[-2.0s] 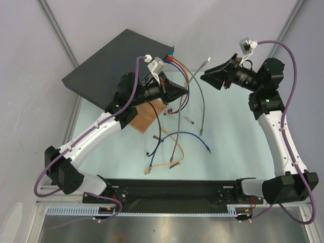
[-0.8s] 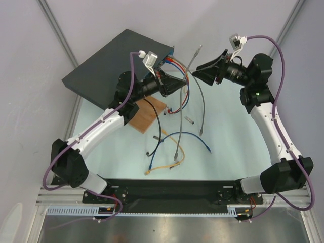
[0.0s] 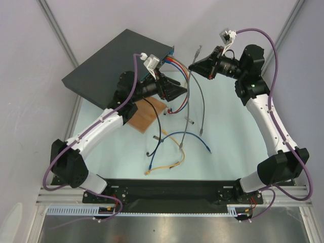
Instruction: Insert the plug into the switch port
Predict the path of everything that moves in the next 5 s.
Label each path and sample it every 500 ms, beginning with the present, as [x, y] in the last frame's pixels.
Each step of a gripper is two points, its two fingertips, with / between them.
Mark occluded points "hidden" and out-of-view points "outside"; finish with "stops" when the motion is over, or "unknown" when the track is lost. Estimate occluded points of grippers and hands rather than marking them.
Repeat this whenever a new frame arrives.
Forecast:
grey network cable: [188, 97] [196, 114] [198, 120] [198, 117] [202, 114] [206, 109] [207, 102] [207, 94] [205, 90] [202, 89] [202, 90]
robot's left gripper: [180, 83]/[186, 88] [159, 64]/[169, 72] [172, 77]/[180, 83] [173, 82]/[173, 82] [174, 73]/[174, 73] [174, 70]/[174, 70] [173, 70]/[173, 70] [171, 69]/[171, 68] [136, 51]/[145, 54] [127, 56]/[139, 62] [128, 59]/[140, 65]
robot's right gripper: [189, 67]/[189, 67] [180, 91]/[180, 91] [178, 95]/[178, 95] [182, 95]/[184, 91] [179, 88]/[183, 77] [176, 82]/[179, 76] [175, 81]/[177, 76] [175, 76]/[175, 76] [180, 58]/[180, 58] [175, 64]/[175, 64] [173, 65]/[173, 65]

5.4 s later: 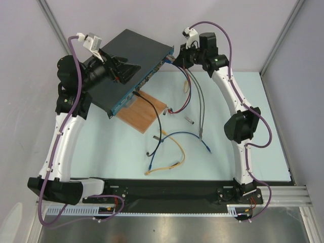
grey network cable: [201, 91] [200, 89] [200, 88] [199, 88] [198, 88] [197, 88] stops

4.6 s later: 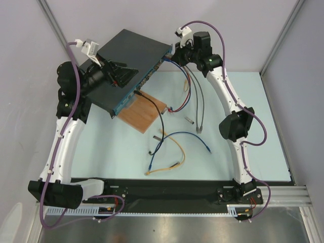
grey network cable: [195, 88] [195, 88] [197, 88] [198, 88] [197, 88] [199, 88] stops
blue network cable: [175, 134] [175, 134] [175, 134] [175, 134] [175, 134] [175, 134] [175, 134] [175, 134] [174, 131] [168, 119] [166, 114]
robot's left gripper: [126, 64]/[137, 69] [126, 66]/[137, 71] [126, 66]/[137, 72] [126, 67]/[137, 72] [126, 67]/[137, 72] [128, 72]/[139, 80] [158, 101]/[162, 119] [160, 105]/[164, 122] [157, 106]/[162, 122] [172, 84]/[176, 100] [181, 95]/[184, 109]
robot's right gripper: [171, 59]/[171, 59] [171, 58]/[171, 58] [171, 59]/[172, 59] [177, 62]/[177, 61] [177, 62]/[177, 62] [193, 75]/[201, 69] [209, 136]/[214, 132] [205, 145]/[209, 142] [201, 139]/[201, 139] [201, 106]/[201, 106] [194, 108]/[194, 108]

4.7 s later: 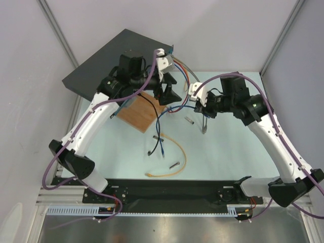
blue network cable: [165, 112] [167, 116] [165, 99] [166, 87] [170, 88] [174, 91] [179, 101] [163, 118] [149, 114] [151, 114] [152, 112]
robot's left gripper: [177, 84]/[182, 99] [183, 100]/[185, 110] [183, 100]/[183, 100] [175, 73]/[175, 73] [181, 75]/[181, 75] [181, 76]/[183, 79] [164, 63]/[172, 72] [177, 68]/[186, 79] [156, 74]/[165, 86] [157, 82]/[164, 95] [153, 84]/[161, 98]
robot's right gripper: [195, 109]/[195, 109] [194, 106]/[194, 106] [194, 105]/[201, 85] [200, 68]/[211, 61] [186, 56]/[190, 56] [184, 58]/[184, 58] [181, 78]/[181, 78] [177, 80]/[177, 80] [192, 115]/[197, 108] [180, 134]/[185, 129] [172, 133]/[175, 131]

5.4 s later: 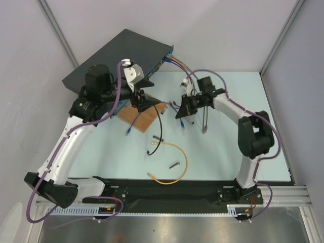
blue network cable: [154, 105] [164, 89] [165, 100] [165, 104] [166, 124] [180, 101] [182, 94] [182, 92] [182, 92] [181, 89] [189, 83]
robot's left gripper: [155, 85]/[161, 101] [182, 112]/[177, 126] [192, 126]/[185, 134] [193, 125]/[192, 126] [188, 94]/[188, 96] [164, 41]/[165, 41] [162, 31]/[162, 31] [162, 32]/[162, 33] [160, 32]/[161, 32] [158, 30]/[159, 31] [131, 35]/[144, 45]
robot's right gripper: [176, 118]/[176, 118] [182, 104]/[182, 104] [180, 111]/[180, 111] [179, 115]/[179, 115] [208, 65]/[212, 67] [194, 60]/[196, 51] [175, 50]/[177, 44] [162, 47]/[163, 41] [157, 48]/[158, 43] [157, 47]/[157, 47] [169, 50]/[169, 50]

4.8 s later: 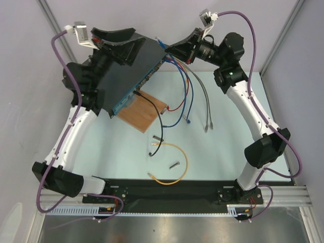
blue network cable: [185, 86] [198, 79] [192, 83] [188, 85] [187, 85] [186, 85] [191, 86] [187, 88] [184, 90] stops
robot's left gripper: [135, 29]/[145, 36] [134, 50]/[147, 63] [127, 60]/[143, 73] [124, 66]/[140, 78] [125, 66]/[141, 78] [125, 66]/[141, 78] [131, 65]/[145, 73] [144, 62]/[152, 60] [149, 63]/[153, 59] [153, 64]/[153, 64] [153, 61]/[153, 61]
robot's right gripper: [165, 49]/[165, 49] [180, 50]/[180, 50] [178, 72]/[178, 72] [173, 65]/[173, 65] [173, 62]/[173, 62] [173, 63]/[173, 63] [175, 64]/[175, 64] [169, 59]/[169, 59] [159, 66]/[159, 66] [156, 71]/[157, 68] [162, 69]/[163, 66]

